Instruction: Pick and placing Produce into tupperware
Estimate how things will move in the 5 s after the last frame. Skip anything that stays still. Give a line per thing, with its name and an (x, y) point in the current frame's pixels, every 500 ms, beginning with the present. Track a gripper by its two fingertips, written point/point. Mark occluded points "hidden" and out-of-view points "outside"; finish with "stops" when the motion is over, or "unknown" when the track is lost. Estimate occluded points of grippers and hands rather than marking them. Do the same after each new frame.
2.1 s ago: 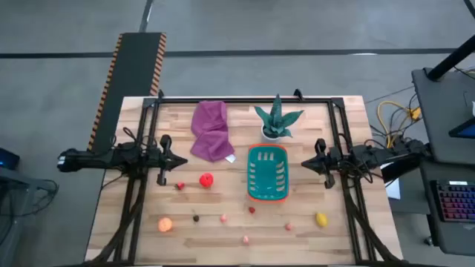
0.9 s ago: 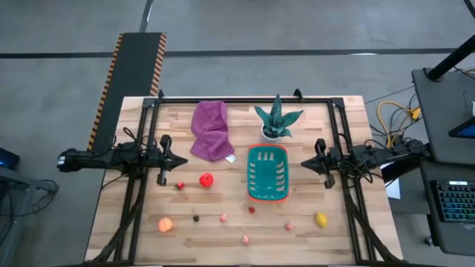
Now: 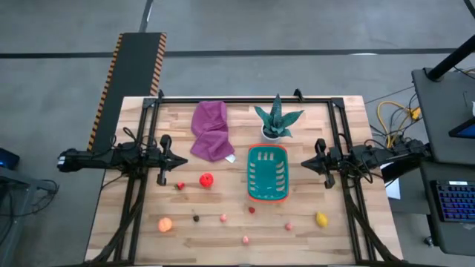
robot's left gripper: (187, 161)/(187, 161) (187, 161)/(187, 161) (187, 161)/(187, 161) (187, 161)/(187, 161) (187, 161)/(187, 161) (187, 161)/(187, 161) (186, 158)/(186, 158) (186, 156)/(186, 156) (185, 154)/(185, 154) stops
robot's right gripper: (301, 164)/(301, 164) (301, 164)/(301, 164) (301, 164)/(301, 164) (301, 164)/(301, 164) (301, 164)/(301, 164) (301, 163)/(301, 163) (304, 159)/(304, 159) (322, 168)/(315, 154) (305, 185)/(298, 170) (311, 202)/(312, 186) (327, 214)/(332, 199)

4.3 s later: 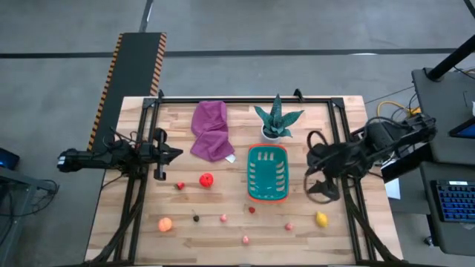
robot's right gripper: (307, 192)/(306, 176) (324, 213)/(327, 197) (327, 223)/(333, 208) (326, 222)/(337, 205) (323, 220)/(338, 207) (319, 216)/(338, 207) (319, 216)/(337, 208) (315, 222)/(332, 212) (313, 224)/(329, 216) stops

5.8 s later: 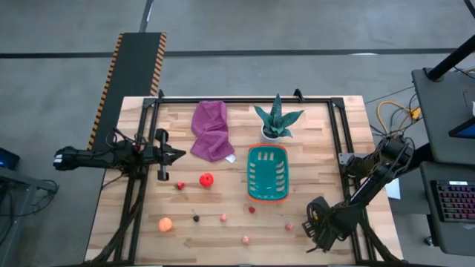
yellow lemon: (319, 219) (319, 219) (319, 219) (319, 219) (318, 219) hidden (298, 203) (296, 210) (293, 209) (288, 203) (280, 191)
robot's right gripper: (316, 222)/(324, 218) (317, 223)/(325, 218) (317, 224)/(325, 219) (317, 225)/(324, 219) (311, 220)/(318, 215) (299, 211)/(305, 205) (291, 207)/(295, 198) (290, 218)/(290, 206) (289, 219)/(289, 207) (285, 211)/(285, 200) (273, 195)/(275, 184)

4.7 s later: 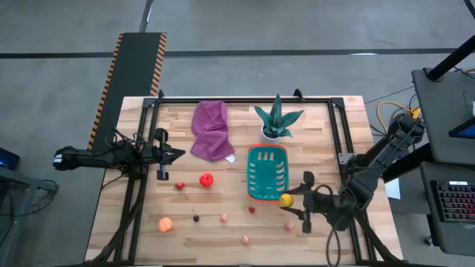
yellow lemon: (286, 200) (276, 185) (266, 171) hidden hidden hidden hidden hidden hidden hidden hidden
robot's right gripper: (280, 206)/(281, 194) (268, 184)/(271, 174) (258, 171)/(263, 163) (255, 163)/(261, 156) (256, 164)/(262, 157) (258, 161)/(265, 155) (259, 162)/(266, 156) (258, 163)/(264, 156) stops

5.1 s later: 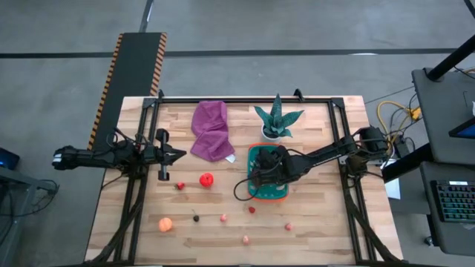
robot's right gripper: (255, 163)/(263, 156) (252, 162)/(260, 154) (258, 182)/(261, 170) (279, 223)/(276, 209) (290, 235)/(289, 222) (289, 239)/(290, 226) (288, 236)/(289, 224) (286, 231)/(288, 220) (287, 229)/(289, 218) (288, 230)/(290, 219) (289, 229)/(290, 223)

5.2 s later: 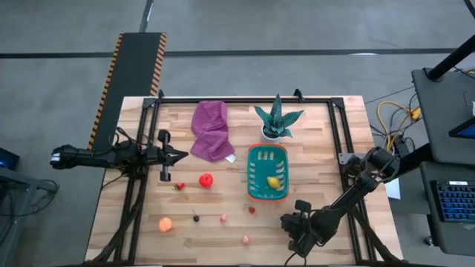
small pink fruit: hidden hidden hidden (282, 227) (282, 227) (281, 225) (277, 214) (274, 204) (272, 194) (271, 183) (270, 177)
robot's right gripper: (290, 228)/(290, 224) (290, 228)/(290, 224) (284, 227)/(284, 222) (281, 231)/(280, 226) (281, 231)/(280, 227) (280, 227)/(279, 223) (276, 215)/(275, 211) (272, 204)/(272, 201) (272, 195)/(272, 191) (271, 185)/(271, 182) (271, 175)/(271, 172)

